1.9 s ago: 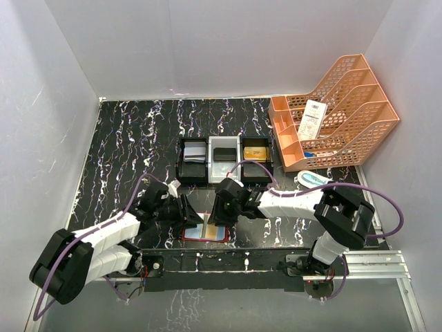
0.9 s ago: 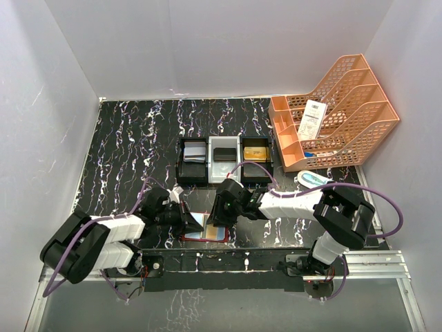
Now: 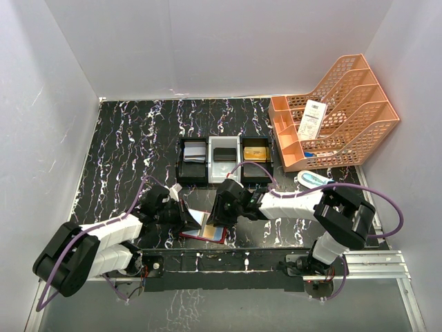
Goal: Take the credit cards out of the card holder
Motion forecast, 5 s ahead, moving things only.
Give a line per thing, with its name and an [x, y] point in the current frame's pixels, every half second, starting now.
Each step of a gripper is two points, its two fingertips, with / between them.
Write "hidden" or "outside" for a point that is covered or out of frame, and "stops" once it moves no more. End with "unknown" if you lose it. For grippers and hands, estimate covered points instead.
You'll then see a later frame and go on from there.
orange credit card: [211, 228] [208, 226] [206, 225] [206, 224] [206, 224] [204, 224] [203, 223] [201, 219] [197, 208] [202, 202] [207, 198]
robot's left gripper: [200, 227]/[200, 227] [199, 226]/[200, 226] [196, 223]/[197, 223] [197, 222]/[197, 222] [196, 223]/[197, 222] [199, 225]/[202, 224] [200, 226]/[201, 226] [194, 219]/[195, 218] [192, 209]/[193, 209] [201, 201]/[202, 200] [205, 197]/[205, 197]
robot's right gripper: [208, 223]/[215, 225] [210, 224]/[217, 226] [211, 224]/[218, 226] [206, 220]/[215, 222] [206, 224]/[214, 226] [205, 224]/[213, 226] [205, 224]/[212, 226] [204, 219]/[215, 222] [212, 199]/[223, 203] [215, 192]/[224, 197] [212, 193]/[216, 196]

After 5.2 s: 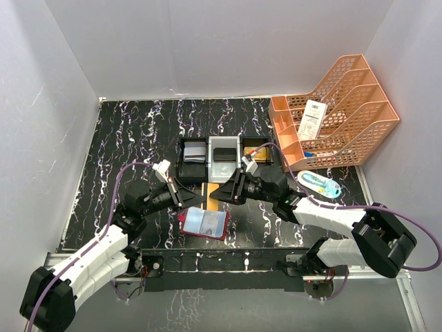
orange credit card: [210, 196] [214, 192] [232, 177] [257, 154] [253, 154] hidden [254, 155] hidden [255, 154] stops
robot's left gripper: [205, 198]/[205, 198] [206, 197]/[206, 196] [190, 199]/[203, 191] [174, 200]/[193, 193] [170, 205]/[190, 197] [170, 205]/[190, 197] [171, 205]/[190, 197] [171, 205]/[191, 196] [173, 206]/[192, 198] [174, 208]/[194, 199] [180, 208]/[199, 201]
robot's right gripper: [210, 194]/[213, 196] [210, 193]/[211, 194] [233, 173]/[234, 173] [260, 159]/[262, 158] [258, 152]/[259, 151] [254, 152]/[255, 150] [255, 146]/[255, 145] [251, 152]/[253, 146] [255, 152]/[258, 143] [251, 134]/[258, 124] [242, 158]/[249, 158]

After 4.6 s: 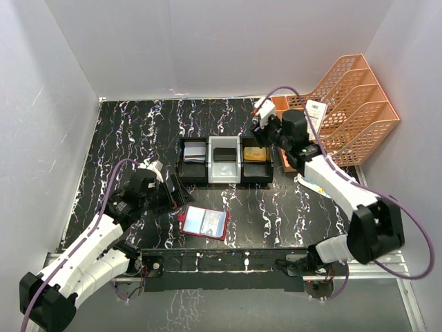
robot's left gripper: [175, 208]/[194, 199] [184, 210]/[202, 203] [180, 215]/[199, 209] [182, 219]/[194, 215] [186, 223]/[191, 221] [187, 226]/[191, 224] [184, 225]/[192, 222] [187, 226]/[190, 224] [188, 226]/[191, 225] stops
robot's right gripper: [251, 132]/[260, 123] [236, 183]/[242, 186] [216, 220]/[223, 222] [212, 221]/[219, 224] [211, 221]/[217, 224] [209, 219]/[216, 222] [212, 219]/[220, 222] stops

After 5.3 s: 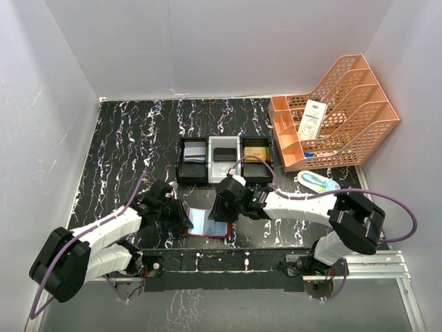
white credit card: hidden [216, 223] [216, 223] [216, 223] [216, 223] [216, 223] [215, 223] [214, 223] [213, 223] [209, 223] [207, 222]
robot's left gripper: [191, 227]/[193, 226] [191, 227]/[193, 226] [191, 227]/[193, 226] [181, 226]/[191, 221] [185, 211]/[195, 207] [199, 217]/[207, 213] [202, 221]/[209, 217] [204, 225]/[207, 223] [206, 224]/[207, 223] [201, 225]/[202, 225] [202, 225]/[202, 224]

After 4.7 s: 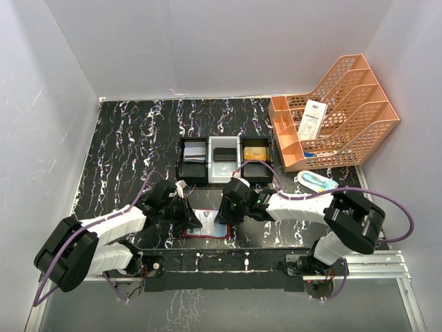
white credit card: [208, 223] [207, 222] [206, 221] [206, 214] [206, 207] [207, 201] [209, 198] [210, 197] [213, 191] [213, 180] [206, 164]
robot's left gripper: [201, 226]/[202, 225] [201, 224]/[204, 223] [205, 224]/[206, 223] [198, 216]/[199, 216] [199, 206]/[200, 206] [204, 203]/[205, 202] [206, 199]/[206, 199] [206, 199]/[206, 199] [206, 198]/[207, 197] [171, 193]/[190, 183] [140, 188]/[162, 176]
robot's right gripper: [215, 221]/[220, 222] [211, 221]/[216, 223] [211, 221]/[216, 223] [208, 212]/[223, 215] [212, 194]/[229, 199] [213, 195]/[221, 198] [210, 200]/[212, 201] [209, 199]/[209, 199] [210, 197]/[210, 197] [215, 177]/[215, 177] [211, 158]/[211, 157]

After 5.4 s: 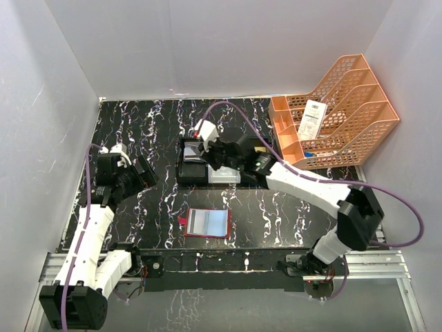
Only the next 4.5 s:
robot's left gripper: [137, 188]/[159, 177] [135, 185]/[157, 174] [135, 184]/[157, 174] [136, 184]/[157, 174] [137, 185]/[158, 174] [139, 185]/[161, 175] [156, 183]/[173, 177] [183, 204]/[196, 200] [184, 208]/[194, 203] [192, 215]/[198, 213]
robot's right gripper: [199, 155]/[200, 154] [193, 154]/[194, 153] [194, 149]/[195, 148] [197, 150]/[197, 148] [196, 156]/[198, 147] [190, 155]/[195, 141] [202, 166]/[217, 163] [200, 214]/[208, 216] [197, 219]/[203, 221] [200, 221]/[207, 224]

